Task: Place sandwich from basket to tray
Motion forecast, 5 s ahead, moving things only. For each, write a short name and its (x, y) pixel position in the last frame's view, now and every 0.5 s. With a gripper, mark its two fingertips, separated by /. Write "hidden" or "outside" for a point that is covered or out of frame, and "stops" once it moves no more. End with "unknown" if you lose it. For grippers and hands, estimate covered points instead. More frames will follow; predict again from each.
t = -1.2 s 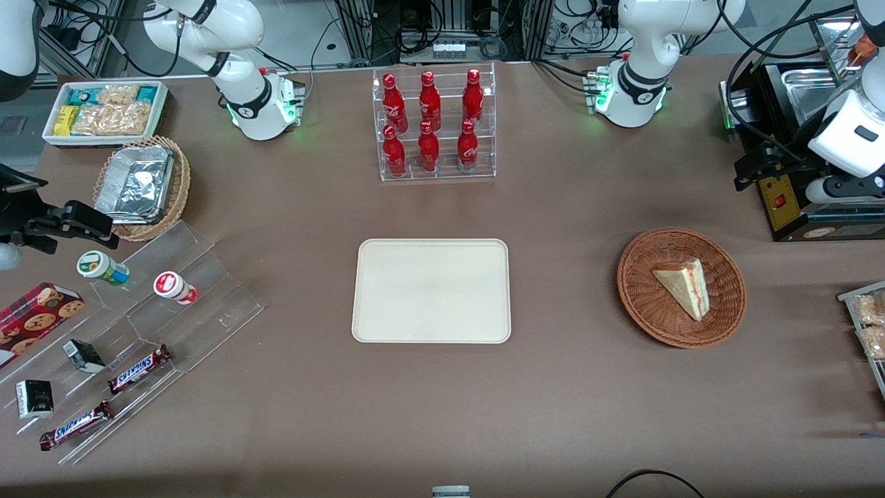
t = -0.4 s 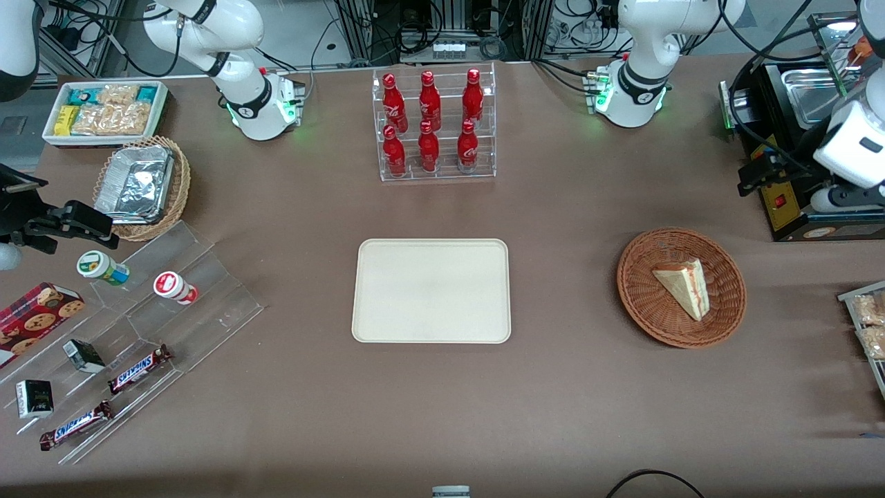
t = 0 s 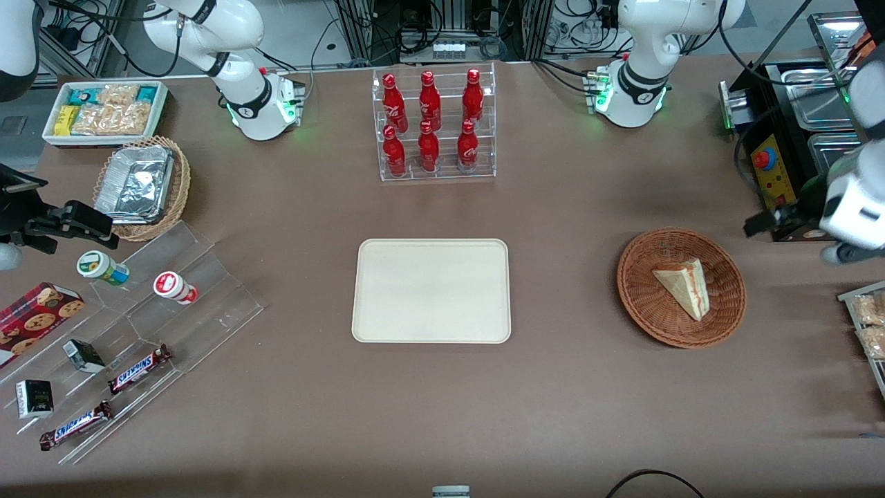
triangular sandwich: (684, 288) (684, 288) (684, 288) (684, 288) (684, 288) (685, 288) (682, 291) (615, 296) (548, 299) (514, 299) (483, 299)
gripper: (747, 231)/(795, 218) (716, 268)/(749, 246) (690, 284)/(718, 260) (682, 291)/(709, 267) (674, 291)/(697, 271) (679, 286)/(693, 274) (681, 291)/(694, 282) (613, 291)/(627, 285) (539, 288)/(551, 287) (488, 286)/(501, 286) (473, 288)/(486, 288)

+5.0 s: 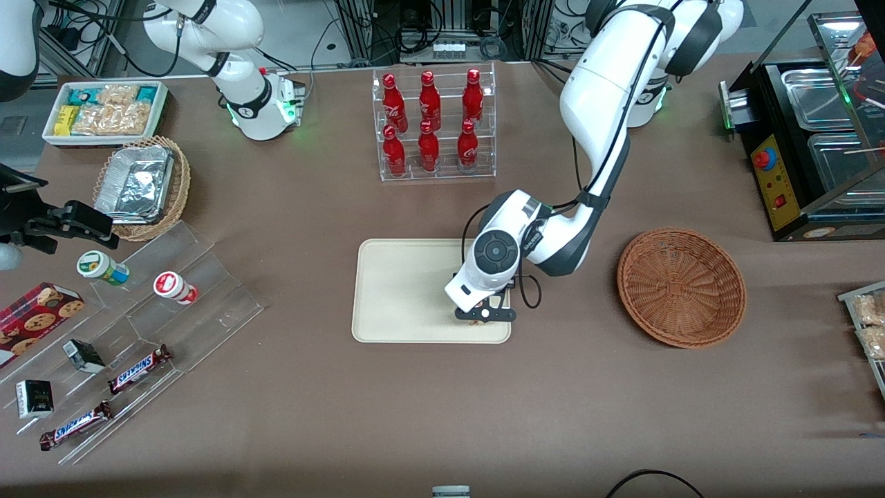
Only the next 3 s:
gripper: (474, 288)/(487, 288) (474, 289)/(488, 290) (471, 289)/(501, 289) (534, 293)/(577, 286) (638, 277)/(684, 261) (712, 227)/(763, 213) (732, 197)/(788, 191)

